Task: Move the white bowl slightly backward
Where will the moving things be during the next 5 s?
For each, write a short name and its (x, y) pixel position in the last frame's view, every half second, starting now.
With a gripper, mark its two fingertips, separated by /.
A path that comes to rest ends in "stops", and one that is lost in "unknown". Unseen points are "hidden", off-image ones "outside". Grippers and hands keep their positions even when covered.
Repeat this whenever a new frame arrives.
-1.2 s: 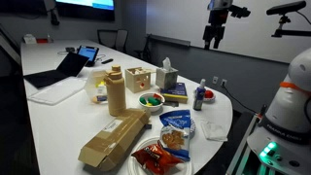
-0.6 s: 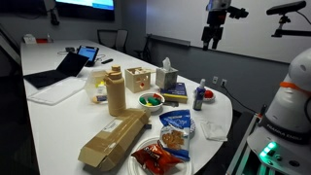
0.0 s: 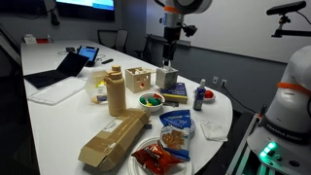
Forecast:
white bowl with colorful toys: (151, 102) (151, 102) (151, 102) (151, 102) (151, 102) (152, 102) (150, 100) (146, 98) stops
gripper: (171, 60)/(166, 65) (151, 74)/(149, 80) (147, 83)/(146, 90) (146, 92)/(146, 100) (146, 97)/(146, 104) (144, 98)/(144, 105) (142, 101)/(142, 105) (142, 102)/(142, 103) (143, 99)/(142, 104) (145, 101)/(144, 105) (145, 102)/(144, 104)

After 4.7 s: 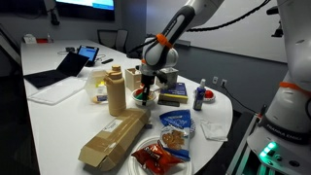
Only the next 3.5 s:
white bowl with colorful toys: (144, 97) (146, 98) (149, 99) (152, 101) (155, 103) (158, 104) stops
gripper: (145, 102)/(144, 105) (145, 102)/(144, 103) (148, 102)/(147, 104) (152, 104)/(151, 106) (156, 107)/(155, 109) (157, 110)/(156, 113) (159, 107)/(157, 114) (161, 94)/(157, 100)

